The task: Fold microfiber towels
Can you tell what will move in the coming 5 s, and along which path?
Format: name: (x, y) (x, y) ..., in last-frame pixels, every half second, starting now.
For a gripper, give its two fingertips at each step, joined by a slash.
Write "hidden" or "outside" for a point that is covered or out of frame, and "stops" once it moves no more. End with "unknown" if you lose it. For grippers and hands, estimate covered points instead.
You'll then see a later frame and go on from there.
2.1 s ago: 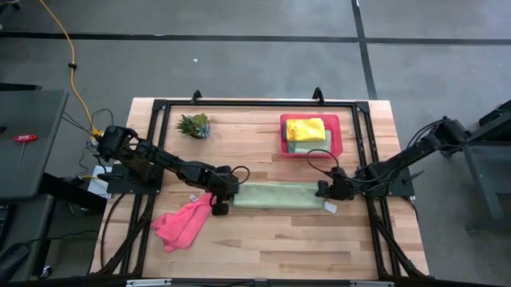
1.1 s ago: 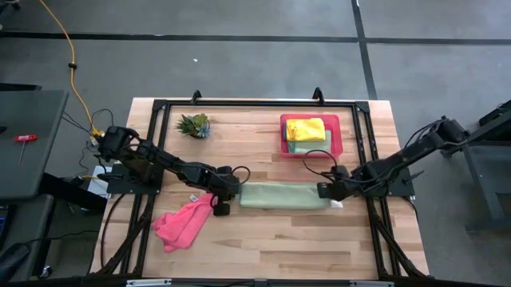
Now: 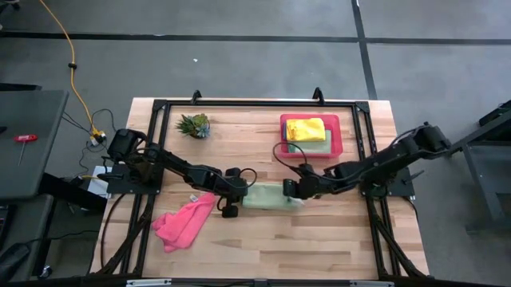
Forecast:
light green microfiber towel: (271, 197) (266, 196) (265, 196) (265, 196) (265, 196) (266, 196) (266, 196) (266, 196) (265, 195) (264, 193) (275, 178)
robot's left gripper: (244, 199)/(244, 199) (244, 198)/(244, 198) (244, 199)/(244, 199) (244, 199)/(244, 199) (244, 199)/(244, 199) (243, 197)/(243, 197) (242, 196)/(242, 196) (243, 196)/(243, 196) (243, 196)/(243, 196) (242, 196)/(242, 196) (224, 184)/(224, 184)
robot's right gripper: (285, 193)/(285, 193) (268, 194)/(268, 194) (263, 195)/(263, 195) (259, 191)/(261, 191) (253, 190)/(261, 191) (279, 193)/(288, 187) (286, 195)/(293, 197) (284, 197)/(291, 200) (277, 194)/(283, 198) (279, 195)/(280, 196) (282, 181)/(282, 181)

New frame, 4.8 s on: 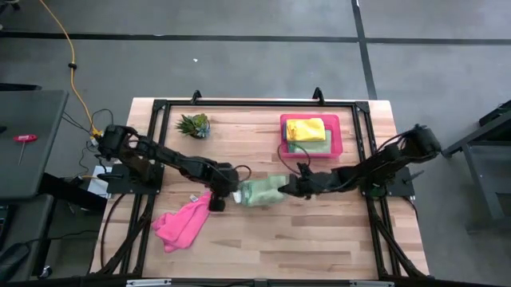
light green microfiber towel: (263, 191) (295, 159) (299, 130) (304, 129) (310, 128) (313, 125) (315, 126) (315, 126) (314, 127) stops
robot's left gripper: (230, 194)/(230, 194) (229, 171)/(229, 171) (234, 162)/(234, 162) (234, 163)/(234, 163) (233, 163)/(233, 163) (233, 163)/(233, 163) (233, 163)/(233, 163) (233, 162)/(233, 162) (233, 161)/(233, 161) (232, 159)/(232, 159) (231, 156)/(231, 156)
robot's right gripper: (278, 190)/(278, 190) (302, 158)/(302, 158) (308, 127)/(308, 127) (312, 120)/(312, 120) (328, 131)/(328, 131) (330, 128)/(332, 129) (334, 110)/(342, 111) (317, 122)/(317, 122) (312, 123)/(312, 123) (306, 131)/(306, 131) (311, 114)/(311, 114)

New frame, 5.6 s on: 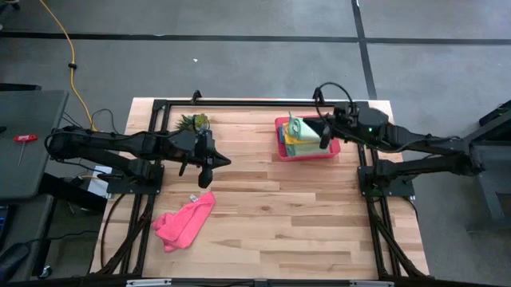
pink microfiber towel: (183, 224) (183, 224) (183, 224) (184, 218) (186, 212) stops
robot's left gripper: (231, 162)/(231, 163) (215, 175)/(214, 182) (180, 226)/(179, 236) (173, 232)/(174, 241) (173, 207)/(174, 216) (174, 215)/(177, 224) (176, 215)/(179, 223) (164, 208)/(167, 216) (159, 206)/(162, 214) (158, 209)/(159, 210) (174, 192)/(174, 192)
robot's right gripper: (303, 119)/(303, 119) (292, 133)/(294, 130) (286, 136)/(290, 130) (287, 134)/(292, 128) (287, 134)/(292, 128) (287, 133)/(292, 128) (283, 138)/(288, 132) (283, 138)/(288, 132) (283, 138)/(288, 133) (283, 138)/(288, 133) (278, 143)/(282, 136)

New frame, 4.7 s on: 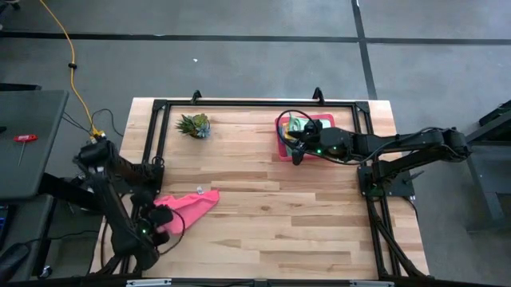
pink microfiber towel: (183, 210) (183, 210) (183, 210) (183, 210) (183, 210) (183, 210) (183, 209) (183, 209) (183, 209) (183, 209) (195, 209)
robot's left gripper: (159, 208)/(159, 209) (178, 184)/(178, 184) (177, 201)/(180, 209) (170, 207)/(172, 218) (162, 206)/(163, 217) (161, 195)/(163, 206) (155, 195)/(158, 202) (160, 198)/(162, 201) (171, 189)/(173, 198) (176, 203)/(176, 203) (179, 214)/(179, 214)

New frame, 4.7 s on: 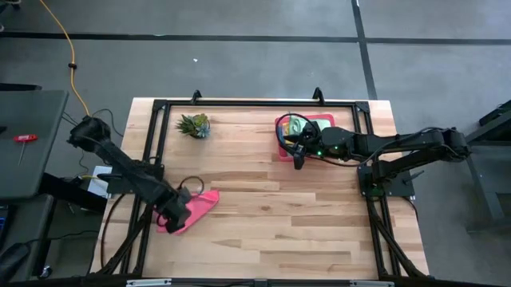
pink microfiber towel: (183, 209) (203, 209) (242, 208) (242, 208) (242, 207) (242, 207) (242, 207) (241, 201) (243, 196) (238, 191) (237, 190)
robot's left gripper: (171, 211)/(171, 211) (194, 212)/(194, 212) (232, 211)/(232, 211) (224, 191)/(224, 191) (219, 185)/(220, 190) (225, 183)/(227, 192) (225, 188)/(225, 190) (229, 177)/(229, 177) (237, 179)/(237, 179) (231, 175)/(231, 175) (225, 180)/(225, 180)
robot's right gripper: (280, 144)/(284, 138) (280, 144)/(284, 138) (280, 143)/(284, 138) (280, 143)/(283, 137) (280, 143)/(283, 137) (280, 144)/(284, 138) (280, 144)/(284, 138) (280, 144)/(284, 139) (280, 176)/(284, 170) (277, 188)/(279, 181) (271, 189)/(271, 180)

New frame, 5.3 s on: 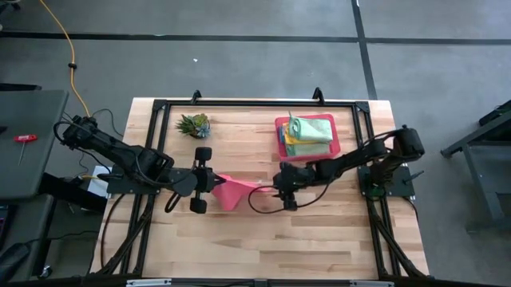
pink microfiber towel: (237, 191) (237, 191) (237, 191) (237, 191) (237, 191) (241, 183) (246, 169) (248, 148) (248, 160) (246, 184) (248, 198)
robot's left gripper: (225, 180)/(225, 180) (225, 180)/(225, 180) (225, 180)/(225, 180) (225, 179)/(225, 179) (225, 179)/(225, 179) (223, 177)/(223, 177) (220, 153)/(220, 153) (208, 114)/(208, 114) (209, 148)/(209, 148) (210, 194)/(210, 194) (208, 230)/(208, 230)
robot's right gripper: (273, 196)/(272, 188) (271, 194)/(271, 187) (271, 192)/(271, 191) (271, 192)/(271, 192) (271, 192)/(271, 192) (273, 187)/(273, 187) (285, 165)/(285, 165) (292, 141)/(292, 141) (286, 165)/(286, 165) (282, 209)/(282, 209) (286, 244)/(286, 244)

